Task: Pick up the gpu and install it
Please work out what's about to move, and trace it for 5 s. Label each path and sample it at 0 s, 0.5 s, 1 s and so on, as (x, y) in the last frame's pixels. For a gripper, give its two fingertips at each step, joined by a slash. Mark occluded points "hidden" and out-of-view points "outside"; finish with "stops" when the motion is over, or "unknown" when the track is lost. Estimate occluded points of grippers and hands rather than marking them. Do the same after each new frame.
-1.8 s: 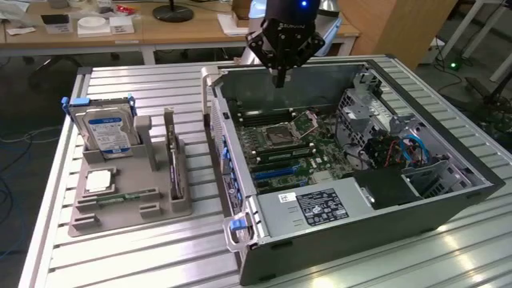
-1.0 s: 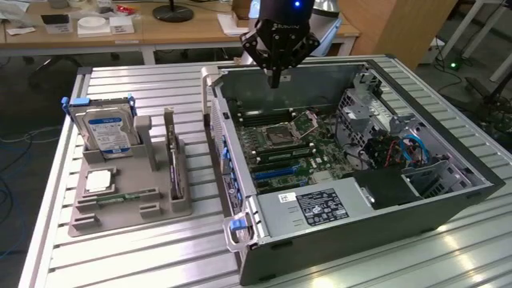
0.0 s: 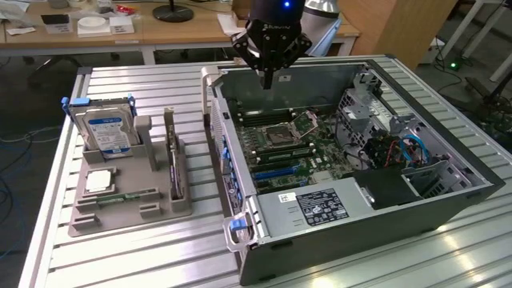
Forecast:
gripper: (265, 87)/(265, 87) (261, 88)/(261, 88) (258, 88)/(258, 88) (255, 89)/(255, 89) (253, 90)/(253, 90) (251, 90)/(250, 90) (245, 91)/(245, 91) (240, 91)/(240, 91) (236, 92)/(235, 92) (232, 92)/(232, 93) (228, 93)/(228, 93)

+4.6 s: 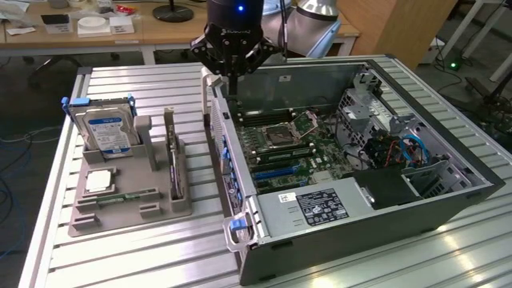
gripper: (231, 93)/(231, 93) (227, 93)/(227, 93) (224, 94)/(223, 94) (220, 94)/(219, 94) (216, 95)/(215, 95) (212, 95)/(211, 95) (208, 96)/(207, 96) (203, 96)/(203, 97) (199, 97)/(199, 97) (195, 98)/(195, 98) (191, 98)/(191, 98)

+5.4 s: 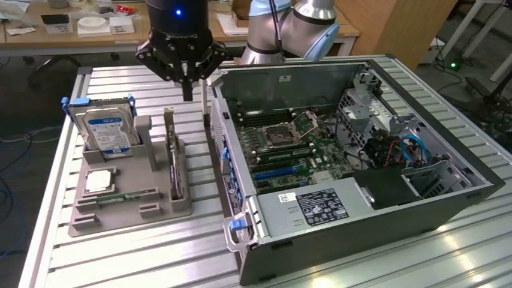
gripper: (188, 99)/(187, 99) (184, 99)/(183, 99) (180, 100)/(179, 100) (175, 101)/(175, 101) (171, 101)/(170, 101) (167, 102)/(166, 102) (162, 103)/(162, 103) (158, 103)/(158, 103) (154, 104)/(154, 104) (150, 104)/(149, 104) (145, 105)/(145, 105)

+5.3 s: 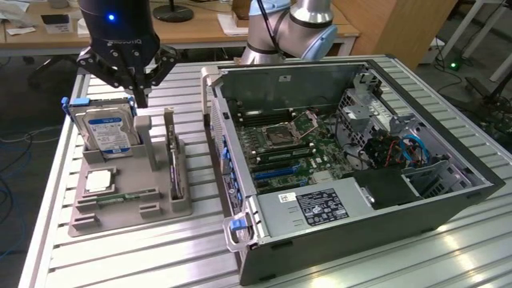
gripper: (143, 105)/(142, 105) (143, 105)/(143, 105) (150, 105)/(150, 105) (152, 106)/(151, 106) (152, 106)/(151, 106) (152, 106)/(151, 106) (152, 106)/(152, 106) (152, 106)/(151, 106) (151, 106)/(151, 106) (158, 106)/(145, 106) (161, 106)/(141, 106)

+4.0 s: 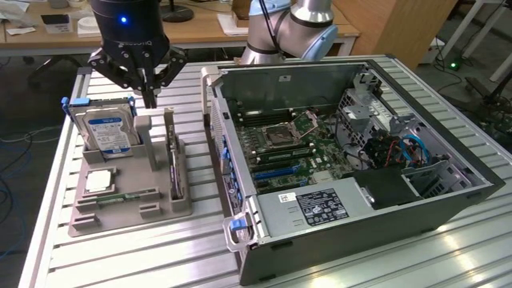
gripper: (151, 106)/(151, 106) (158, 106)/(145, 106) (161, 106)/(141, 106) (167, 104)/(135, 106) (167, 105)/(135, 106) (167, 105)/(135, 107) (167, 106)/(135, 108) stops

